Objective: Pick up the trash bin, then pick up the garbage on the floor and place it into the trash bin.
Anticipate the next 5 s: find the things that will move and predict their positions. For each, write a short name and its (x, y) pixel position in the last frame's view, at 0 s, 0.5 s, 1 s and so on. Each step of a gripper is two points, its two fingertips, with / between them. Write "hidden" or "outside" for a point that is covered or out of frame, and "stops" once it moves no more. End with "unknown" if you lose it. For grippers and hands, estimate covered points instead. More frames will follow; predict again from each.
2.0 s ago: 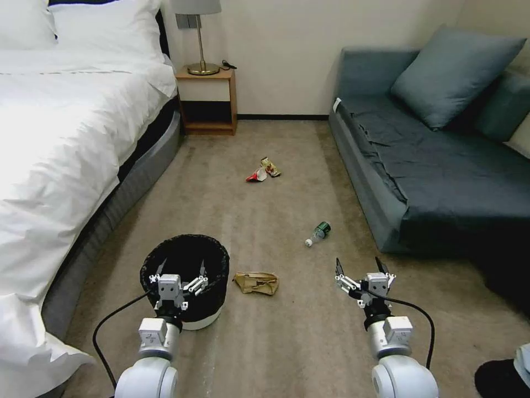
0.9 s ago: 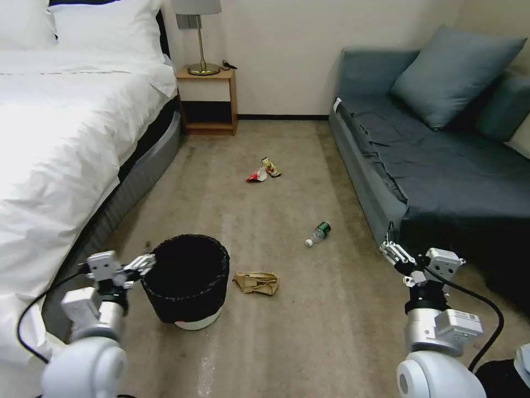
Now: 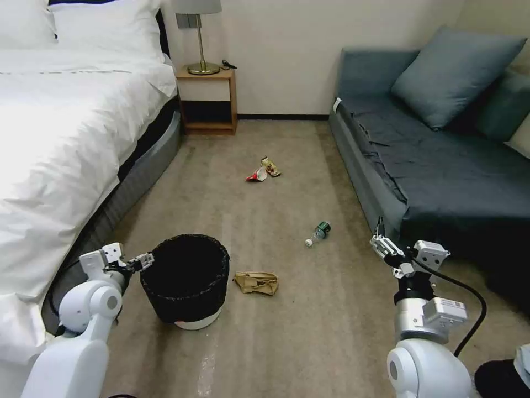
trash bin with black liner: (185, 281) (185, 281) (185, 281) (185, 281) (185, 281) (176, 264) (163, 247) (159, 243) (161, 242) stops
brown paper bag: (256, 283) (256, 283) (256, 283) (256, 283) (256, 283) (256, 283) (256, 283) (256, 291) (257, 304) (257, 325) (257, 327)
plastic bottle with green label: (319, 234) (319, 234) (319, 234) (319, 234) (319, 234) (319, 234) (319, 234) (320, 239) (322, 249) (326, 263) (326, 264)
yellow snack wrapper: (271, 167) (271, 167) (271, 167) (271, 167) (271, 167) (271, 167) (271, 167) (271, 169) (271, 174) (272, 182) (272, 182)
red and white wrapper: (258, 175) (258, 175) (258, 175) (258, 175) (258, 175) (258, 175) (258, 175) (258, 178) (258, 183) (258, 192) (258, 192)
robot's left gripper: (117, 265)/(151, 254) (133, 270)/(165, 260) (134, 277)/(163, 267) (147, 274)/(160, 269) (153, 276)/(155, 275) (139, 258)/(140, 258) (114, 235)/(116, 235) (116, 236)/(118, 236) (118, 235)/(120, 235) (119, 236)/(120, 235) (121, 239)/(122, 239)
robot's right gripper: (429, 230)/(381, 220) (431, 229)/(383, 219) (432, 228)/(383, 218) (434, 228)/(385, 217) (436, 228)/(387, 217) (444, 225)/(395, 213) (401, 233)/(356, 230) (390, 236)/(347, 235) (385, 234)/(342, 233) (377, 229)/(334, 233) (295, 266)/(274, 292)

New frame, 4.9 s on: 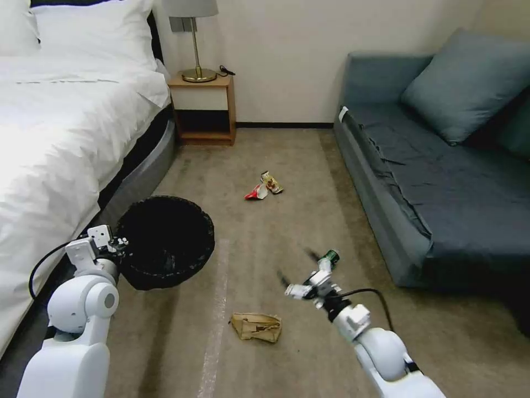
trash bin with black liner: (165, 243) (164, 251) (166, 251) (165, 251) (167, 252) (167, 253) (174, 257) stops
brown paper bag: (257, 327) (257, 327) (257, 327) (257, 327) (259, 328) (258, 284) (190, 223) (161, 242) (164, 260) (168, 278) (169, 280)
robot's left gripper: (122, 238)/(123, 237) (120, 246)/(121, 245) (122, 246)/(123, 246) (121, 246)/(122, 245) (123, 246)/(124, 245) (123, 247)/(124, 247) (132, 250)/(133, 250) (135, 254)/(136, 253) (135, 253)/(136, 253) (134, 254)/(135, 254) (131, 253)/(132, 252)
robot's right gripper: (302, 256)/(276, 279) (284, 306)/(274, 335) (279, 309)/(270, 337) (270, 319)/(264, 335) (273, 328)/(273, 328) (272, 285)/(272, 285) (208, 233)/(208, 233) (178, 248)/(178, 248) (193, 240)/(184, 252) (212, 205)/(187, 230) (361, 169)/(319, 176)

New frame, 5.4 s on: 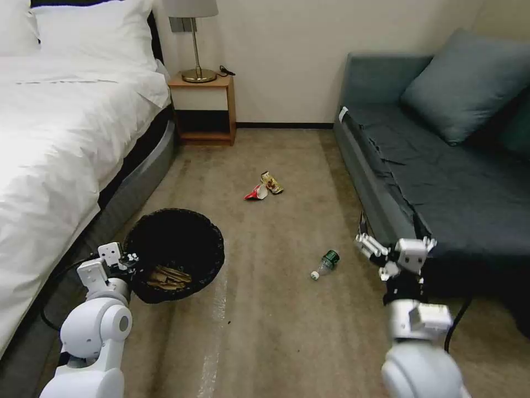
trash bin with black liner: (175, 256) (173, 255) (173, 255) (173, 254) (175, 253) (180, 252) (181, 252) (181, 252) (182, 251) (190, 252) (200, 254)
brown paper bag: (168, 278) (167, 277) (167, 277) (167, 276) (169, 275) (174, 273) (177, 273) (176, 273) (177, 272) (185, 273) (195, 275)
plastic bottle with green label: (326, 264) (326, 265) (332, 293) (335, 308) (336, 318) (336, 318) (336, 318) (339, 318) (343, 317) (316, 243) (229, 244)
yellow snack wrapper: (272, 182) (272, 183) (272, 197) (272, 203) stops
red and white wrapper: (258, 192) (258, 193) (257, 207) (256, 215) (256, 220) stops
robot's left gripper: (131, 251)/(132, 251) (130, 250)/(131, 250) (130, 251)/(131, 251) (130, 251)/(131, 251) (133, 248)/(134, 248) (140, 249)/(141, 248) (140, 249)/(141, 248) (139, 248)/(140, 247) (141, 247)/(142, 247) (150, 248)/(151, 248) (162, 250)/(163, 249)
robot's right gripper: (414, 219)/(363, 217) (395, 232)/(347, 231) (388, 230)/(342, 229) (382, 232)/(339, 232) (356, 278)/(324, 268) (354, 312)/(327, 297) (356, 319)/(330, 304) (352, 324)/(334, 314) (348, 317)/(341, 313) (308, 237)/(301, 235) (192, 237)/(183, 238)

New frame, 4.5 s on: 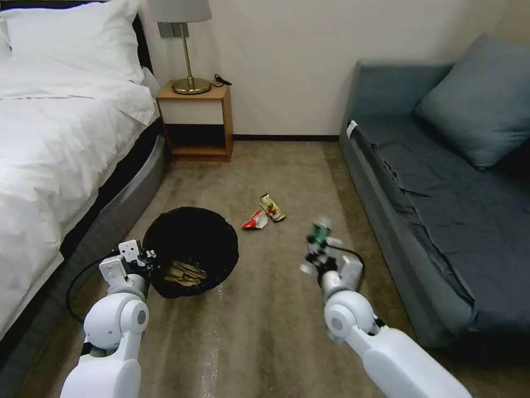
trash bin with black liner: (190, 252) (200, 254) (205, 255) (202, 254) (194, 254) (186, 255) (181, 256) (176, 256) (174, 254) stops
brown paper bag: (185, 273) (195, 275) (200, 275) (197, 274) (190, 273) (184, 274) (179, 274) (175, 274) stops
plastic bottle with green label: (316, 243) (229, 244) (192, 259) (186, 272) (179, 273) (172, 275) (168, 275) (165, 274) stops
yellow snack wrapper: (272, 207) (272, 207) (272, 207) (272, 207) hidden (272, 207) (272, 208) (272, 214) (273, 228) (274, 246) (274, 264)
red and white wrapper: (256, 220) (256, 220) (256, 220) (256, 220) (256, 220) (256, 220) (256, 221) (256, 227) (255, 243) (254, 264) (254, 284)
robot's left gripper: (150, 248)/(151, 248) (162, 250)/(163, 249) (165, 250)/(166, 249) (163, 250)/(164, 249) (152, 251)/(153, 250) (145, 251)/(146, 251) (139, 252)/(140, 252) (135, 253)/(136, 253) (129, 251)/(130, 251) stops
robot's right gripper: (308, 237)/(301, 235) (192, 237)/(183, 238) (205, 244)/(187, 249) (217, 230)/(183, 239) (316, 160)/(279, 166) (443, 221)/(388, 218) (399, 261)/(349, 257) (389, 262)/(341, 259) (382, 260)/(335, 258) (378, 259)/(332, 258) (374, 259)/(329, 259)

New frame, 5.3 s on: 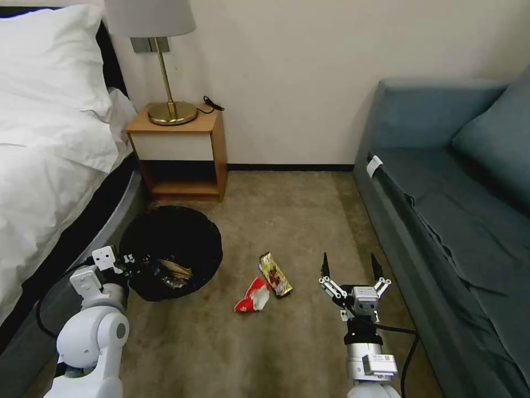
yellow snack wrapper: (275, 274) (276, 286) (278, 297) (278, 301) stops
red and white wrapper: (253, 297) (254, 310) (254, 322) (254, 328) (253, 328) (253, 328) (251, 331) stops
robot's left gripper: (127, 251)/(129, 251) (128, 251)/(129, 251) (126, 251)/(128, 251) (137, 246)/(138, 246) stops
robot's right gripper: (371, 257)/(326, 257) (367, 253)/(323, 253) (337, 236)/(300, 239) (294, 239)/(269, 242) (290, 275)/(267, 282) (289, 298)/(268, 309) (286, 304)/(266, 316) (279, 309)/(262, 319) (276, 309)/(268, 314) (273, 311)/(273, 311) (272, 306)/(272, 306)

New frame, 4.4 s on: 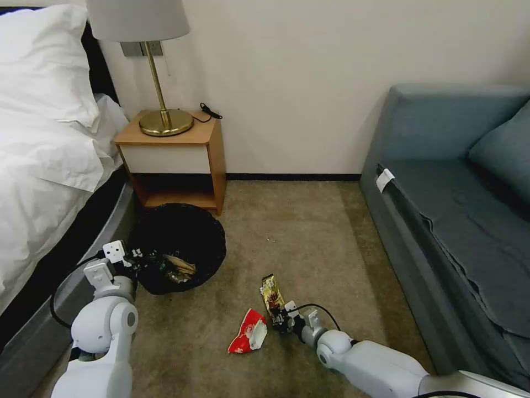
trash bin with black liner: (176, 249) (178, 248) (180, 248) (179, 249) (178, 249) (178, 248) (178, 248) (178, 248) (180, 248) (184, 249) (188, 250)
plastic bottle with green label: (166, 267) (167, 267) (168, 266) (167, 267) (166, 267) (166, 266) (166, 266) (166, 266) (168, 267) (172, 268) (176, 269)
yellow snack wrapper: (276, 301) (276, 301) (276, 301) (276, 301) (276, 301) (275, 301) (277, 299) (278, 297) (262, 285) (227, 257) (192, 229)
robot's left gripper: (135, 246)/(136, 246) (136, 247)/(138, 247) (139, 246)/(140, 245) (137, 246)/(138, 246) (136, 246)/(137, 246) (136, 246)/(137, 246) (136, 246)/(138, 245) (137, 245)/(138, 245) (137, 245)/(138, 245) (144, 247)/(145, 246) (149, 247)/(150, 247)
robot's right gripper: (273, 311)/(273, 311) (273, 309)/(273, 309) (276, 300)/(274, 301) (285, 293)/(273, 303) (291, 293)/(272, 309) (290, 298)/(272, 314) (284, 301)/(274, 310) (281, 306)/(281, 306) (285, 289)/(285, 289) (240, 197)/(240, 197) (199, 242)/(199, 242)

